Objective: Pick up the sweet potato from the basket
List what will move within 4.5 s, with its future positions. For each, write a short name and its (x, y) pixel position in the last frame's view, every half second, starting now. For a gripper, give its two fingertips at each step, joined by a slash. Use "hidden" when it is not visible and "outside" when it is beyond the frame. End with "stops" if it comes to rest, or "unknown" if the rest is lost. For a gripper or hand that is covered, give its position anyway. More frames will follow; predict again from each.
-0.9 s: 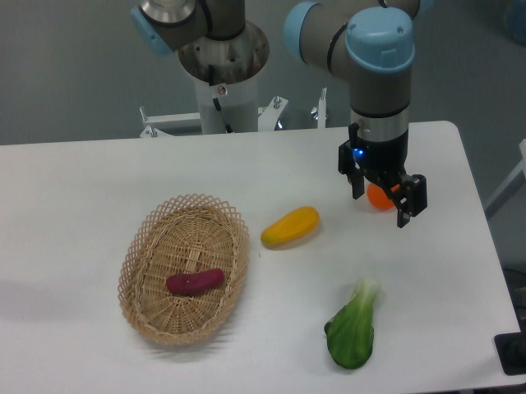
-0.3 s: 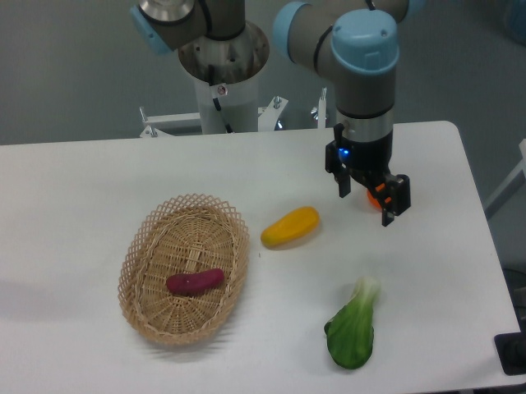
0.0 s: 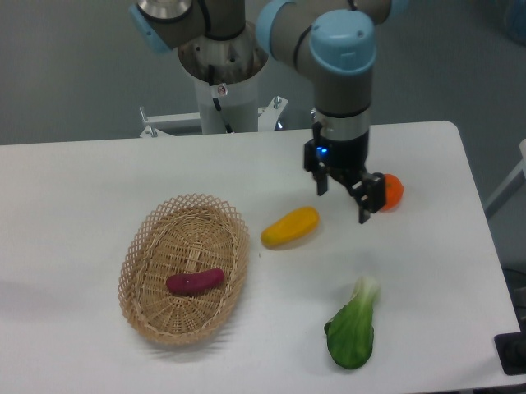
purple sweet potato: (195, 282) (195, 282) (195, 282) (195, 282) (195, 282) (195, 282) (195, 282) (216, 282) (298, 269) (378, 238)
gripper: (367, 217)/(330, 191) (296, 240)/(252, 221) (238, 281)/(206, 253) (206, 295)/(189, 259) (195, 298)/(180, 261) (194, 296)/(184, 271) (197, 291)/(191, 276) (214, 292)/(206, 277) (293, 280)/(279, 267) (397, 236)/(384, 222)

